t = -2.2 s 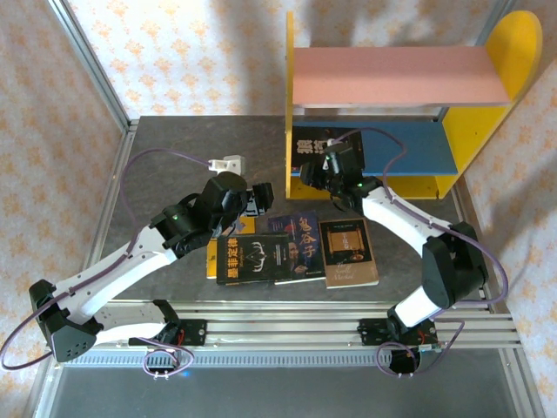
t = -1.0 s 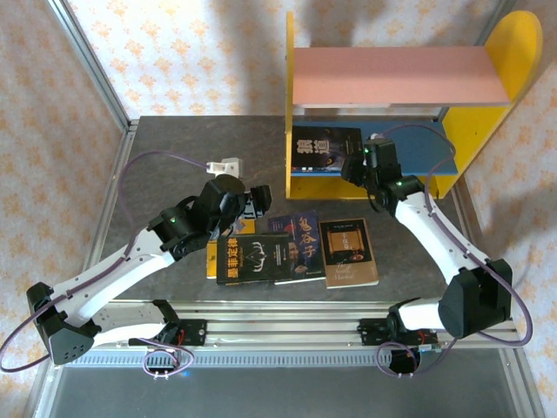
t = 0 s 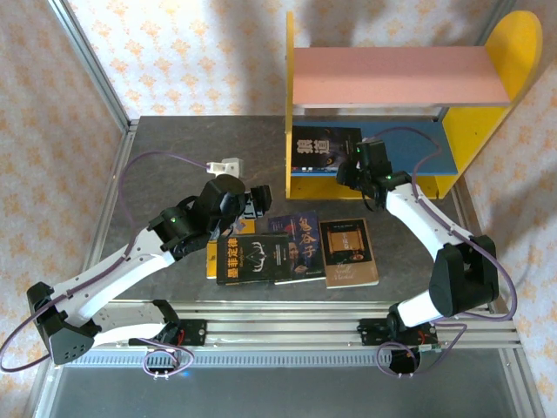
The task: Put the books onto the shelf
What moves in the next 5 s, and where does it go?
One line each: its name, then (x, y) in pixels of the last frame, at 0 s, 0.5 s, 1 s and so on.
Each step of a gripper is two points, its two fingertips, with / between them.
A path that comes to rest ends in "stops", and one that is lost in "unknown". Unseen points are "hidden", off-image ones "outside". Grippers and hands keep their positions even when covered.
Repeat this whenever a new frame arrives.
black book with antlers: (253, 258) (253, 258) (253, 258) (253, 258) (253, 258) (253, 258) (253, 258) (254, 258) (260, 257) (265, 255) (269, 251)
robot's left gripper: (238, 191)/(264, 189) (239, 191)/(265, 190) (237, 193)/(264, 192) (210, 239)/(235, 236) (215, 268)/(237, 261) (216, 269)/(238, 261) (212, 271)/(234, 264) (217, 268)/(238, 262) (223, 261)/(244, 256) (230, 248)/(251, 245) (245, 217)/(266, 214)
robot's right gripper: (344, 173)/(360, 177) (342, 168)/(359, 171) (341, 168)/(357, 172) (306, 222)/(322, 222) (287, 246)/(303, 245) (278, 253)/(293, 252) (278, 253)/(292, 252) (278, 255)/(289, 254) (286, 260)/(296, 258) (290, 270)/(300, 268) (284, 276)/(295, 273)

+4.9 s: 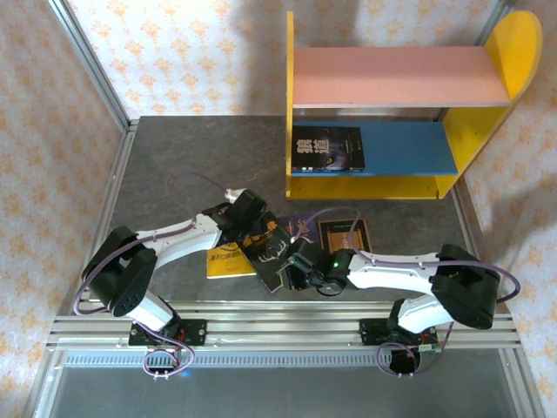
black book with antlers: (269, 252) (272, 246) (267, 248) (263, 249) (260, 249) (256, 249) (253, 248) (254, 246) (253, 246) (254, 245) (256, 241)
robot's left gripper: (239, 225)/(260, 222) (235, 225)/(258, 222) (222, 249)/(243, 242) (226, 253)/(247, 246) (227, 253)/(248, 246) (227, 256)/(247, 249) (226, 257)/(247, 251) (230, 248)/(250, 242) (231, 252)/(248, 246) (232, 250)/(249, 244) (252, 239)/(265, 234)
robot's right gripper: (286, 278)/(297, 275) (294, 247)/(310, 244) (287, 245)/(304, 240) (280, 251)/(294, 248) (273, 255)/(286, 251) (269, 255)/(280, 251) (272, 253)/(276, 252) stops

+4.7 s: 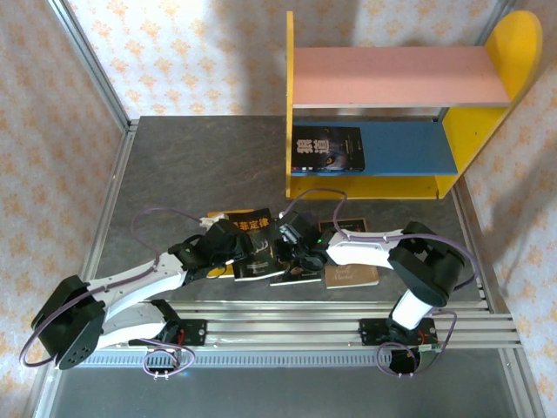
black book with antlers: (255, 245) (257, 239) (255, 240) (254, 240) (249, 229) (236, 202) (223, 175) (218, 175) (219, 176) (227, 182) (269, 203)
robot's left gripper: (233, 248)/(249, 242) (253, 239)/(265, 234) (242, 243)/(253, 241) (240, 244)/(248, 243) (242, 243)/(246, 242) (232, 203)/(236, 202) (216, 180)/(218, 178) (221, 182)/(224, 180) (221, 185)/(224, 183) (220, 187)/(223, 184) (208, 190)/(227, 179)
robot's right gripper: (275, 252)/(278, 251) (274, 251)/(276, 250) (269, 253)/(276, 251) (272, 254)/(283, 251) (283, 250)/(298, 247) (287, 213)/(304, 217) (268, 197)/(281, 210) (249, 193)/(255, 210) (247, 190)/(247, 203) (249, 191)/(249, 194) (286, 217)/(287, 219)

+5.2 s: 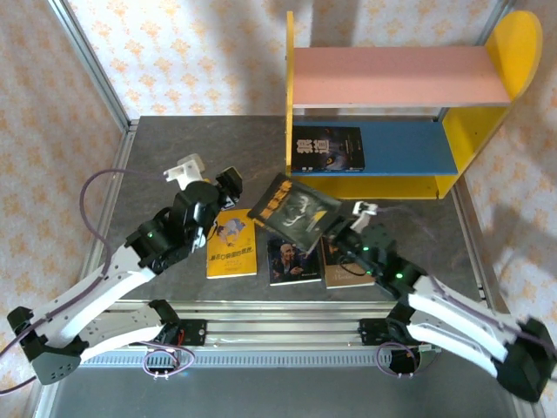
black book with antlers: (294, 213) (321, 223) (313, 222) (313, 216) (312, 214) (306, 212) (300, 210) (302, 209) (303, 208) stops
robot's left gripper: (208, 180)/(230, 171) (252, 206)/(272, 204) (272, 224)/(287, 219) (282, 227)/(292, 219) (284, 221)/(286, 219) (274, 212)/(276, 212) (269, 214)/(270, 213) (273, 215)/(274, 214) stops
robot's right gripper: (317, 215)/(318, 217) (344, 217)/(346, 219) (337, 215)/(339, 216) (334, 209)/(336, 210) (336, 207)/(339, 209) (335, 218)/(343, 226) (333, 224)/(342, 235) (334, 228)/(343, 240) (332, 225)/(340, 238) (330, 216)/(335, 226) (334, 213)/(335, 215)

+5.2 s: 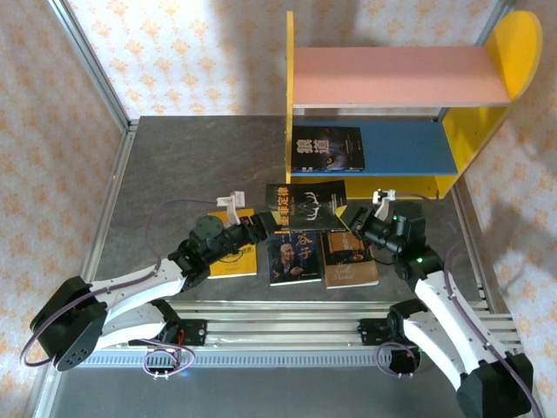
black book with antlers: (306, 206) (326, 202) (335, 187) (338, 172) (340, 157) (340, 146) (337, 140) (335, 144) (335, 149) stops
robot's left gripper: (271, 216)/(279, 214) (253, 207)/(265, 207) (244, 214)/(258, 214) (242, 215)/(256, 215) stops
robot's right gripper: (338, 212)/(339, 213) (363, 208)/(364, 210) (368, 192)/(370, 193) (371, 175)/(372, 177) (371, 161)/(372, 162) (370, 148)/(371, 150) (368, 142)/(369, 143) (362, 147)/(363, 149) (362, 149)/(372, 156) (364, 153)/(374, 158) (366, 153)/(372, 155)

